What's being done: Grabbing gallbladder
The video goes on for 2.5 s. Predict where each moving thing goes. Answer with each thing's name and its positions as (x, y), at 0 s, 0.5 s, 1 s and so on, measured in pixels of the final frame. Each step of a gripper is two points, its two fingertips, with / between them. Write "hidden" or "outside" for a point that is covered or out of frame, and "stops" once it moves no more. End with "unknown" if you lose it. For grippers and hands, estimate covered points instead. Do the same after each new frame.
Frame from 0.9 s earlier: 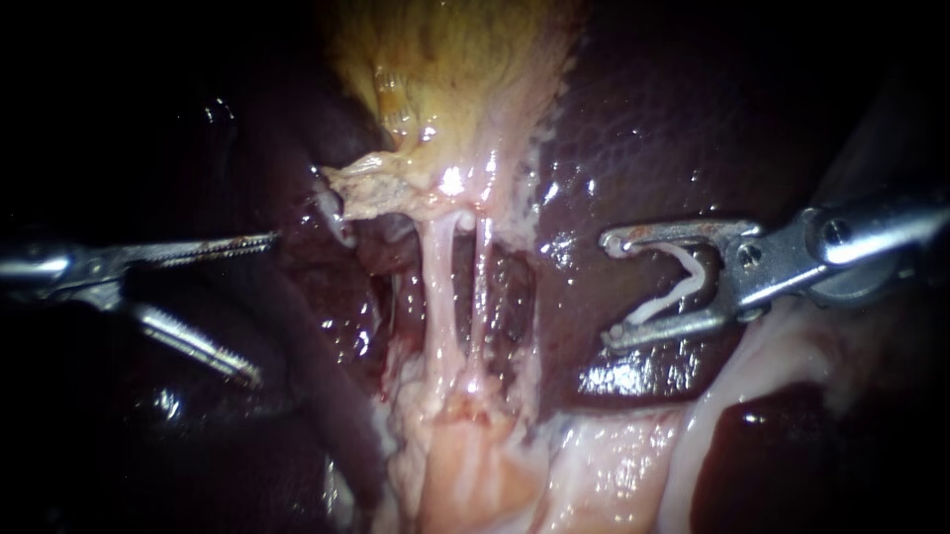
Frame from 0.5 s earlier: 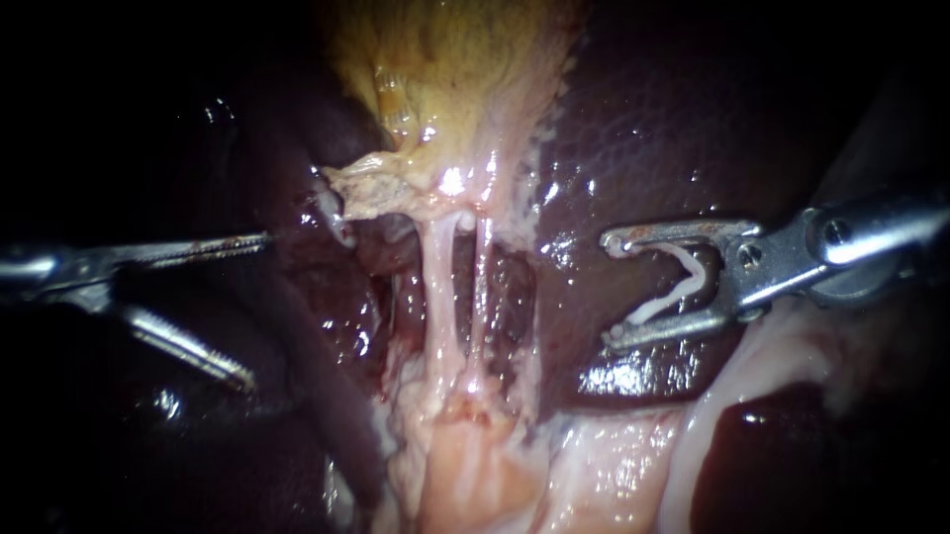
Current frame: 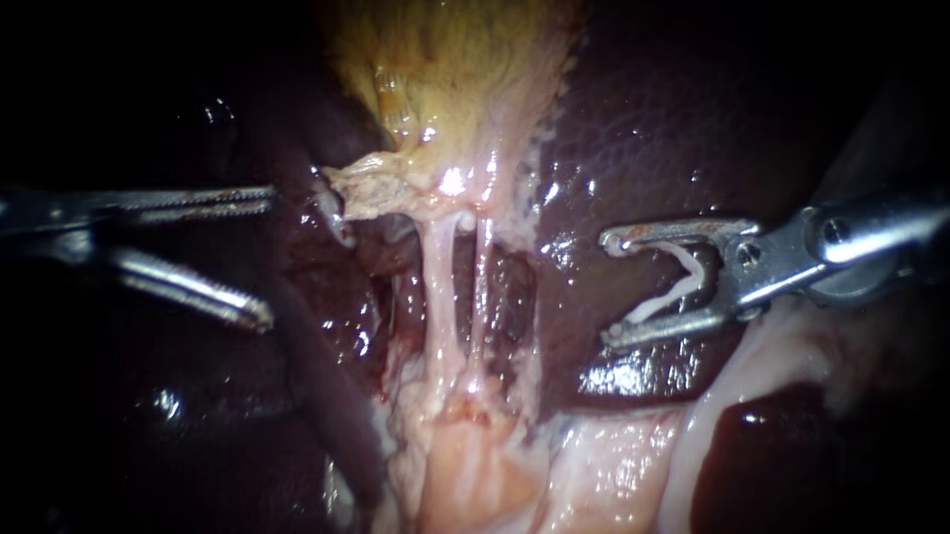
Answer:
left gripper: (276, 196)/(269, 322) (332, 173)/(332, 278) (388, 150)/(396, 234) (397, 154)/(401, 202) (376, 154)/(376, 174) (347, 145)/(346, 159)

